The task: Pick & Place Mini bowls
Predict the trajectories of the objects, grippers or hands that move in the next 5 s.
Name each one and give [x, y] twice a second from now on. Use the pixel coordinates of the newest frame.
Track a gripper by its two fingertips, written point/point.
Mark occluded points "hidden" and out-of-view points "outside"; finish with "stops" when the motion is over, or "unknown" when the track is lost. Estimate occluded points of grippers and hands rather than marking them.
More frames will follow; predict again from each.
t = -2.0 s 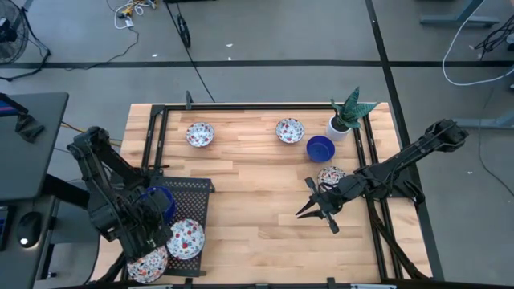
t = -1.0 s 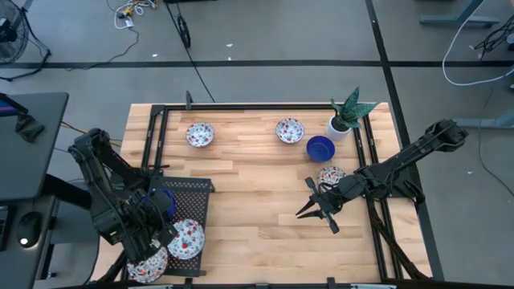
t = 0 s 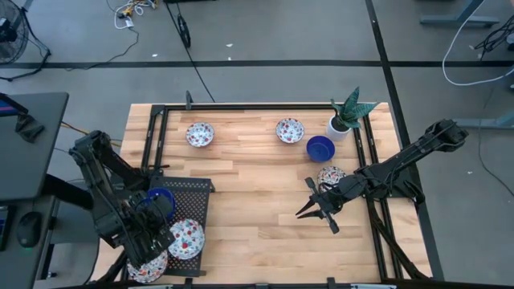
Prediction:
robot's left gripper: [166, 218]/[166, 219] [165, 219]/[167, 221] [162, 214]/[167, 224] [211, 189]/[213, 195] [239, 149]/[242, 155] [214, 133]/[222, 139] [211, 136]/[219, 141] [209, 138]/[215, 143] stops

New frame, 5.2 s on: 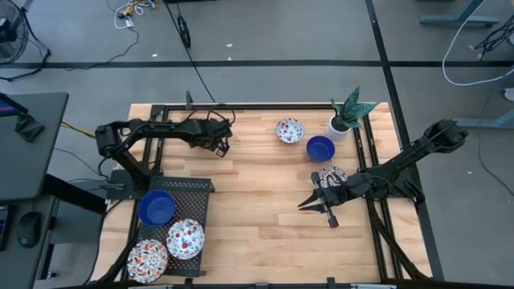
floral bowl with red outside: hidden hidden hidden hidden [239, 152] [238, 204] [206, 219] [190, 228] [190, 234] stops
robot's left gripper: [209, 139]/[212, 142] [209, 141]/[212, 144] [210, 140]/[213, 142] [213, 144]/[213, 144] [240, 160]/[240, 160] [238, 220]/[238, 220] [193, 232]/[193, 233] [191, 249]/[191, 250] [190, 253]/[190, 254] [190, 258]/[190, 259] [190, 258]/[190, 259]

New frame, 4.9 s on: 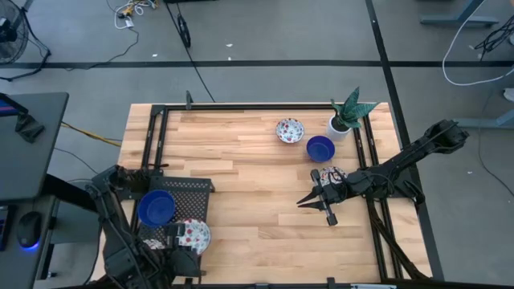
floral bowl with red outside: [193, 237] [193, 238] [191, 235] [185, 223] [183, 225] [183, 230] [183, 233] stops
robot's left gripper: [190, 258]/[190, 258] [190, 258]/[189, 259] [187, 258]/[187, 259] [182, 242]/[182, 243] [181, 244]/[181, 245] [182, 250]/[182, 250] [183, 251]/[183, 253] [186, 251]/[186, 253] [187, 246]/[188, 255] [188, 251]/[189, 260] [192, 254]/[192, 254]

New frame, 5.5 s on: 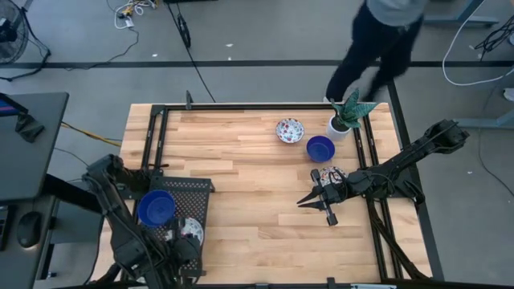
blue bowl: [320, 149] [320, 149] [320, 149] [320, 149] hidden hidden hidden [305, 157] [294, 184] [286, 214] [279, 215]
robot's left gripper: [195, 250]/[195, 250] [231, 214]/[231, 214] [278, 198]/[278, 198] [272, 167]/[272, 168] [269, 157]/[269, 158] [269, 157]/[269, 158] [269, 157]/[269, 158] [270, 163]/[271, 169] [271, 176]/[270, 187] [270, 199]/[265, 209] [268, 205]/[262, 215]
robot's right gripper: [298, 206]/[297, 204] [298, 206]/[297, 203] [305, 203]/[305, 200] [319, 178]/[320, 176] [318, 169]/[320, 164] [311, 164]/[316, 156] [312, 160]/[313, 158] [312, 166]/[312, 165] [297, 198]/[297, 198] [300, 223]/[299, 223] [294, 220]/[293, 219]

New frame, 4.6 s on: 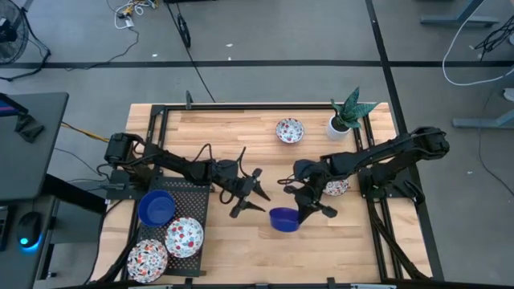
blue bowl: [284, 219] [278, 214] [276, 213] [274, 211] [269, 205] [252, 185] [235, 165] [211, 182] [191, 200] [177, 205] [164, 210]
robot's left gripper: [270, 201]/[265, 211] [267, 207]/[262, 216] [264, 213]/[262, 216] [257, 221]/[257, 221] [262, 216]/[261, 216] [272, 192]/[272, 192] [238, 176]/[238, 177] [214, 196]/[214, 196] [188, 224]/[188, 224] [165, 238]/[165, 238] [165, 233]/[165, 234]
robot's right gripper: [299, 223]/[299, 223] [293, 219]/[293, 219] [291, 216]/[291, 216] [283, 211]/[279, 207] [291, 214]/[283, 206] [309, 230]/[308, 228] [305, 227]/[304, 226] [304, 228]/[303, 227] [304, 228]/[303, 227] [302, 228]/[302, 227] [299, 224]/[298, 223]

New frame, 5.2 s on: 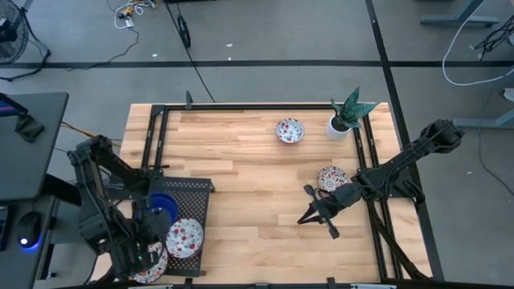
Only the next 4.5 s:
robot's left gripper: [162, 233]/[162, 233] [165, 229]/[165, 229] [163, 229]/[163, 229] [163, 229]/[163, 229] [164, 224]/[164, 225] [164, 224]/[164, 225] [164, 222]/[165, 227] [168, 219]/[170, 225] stops

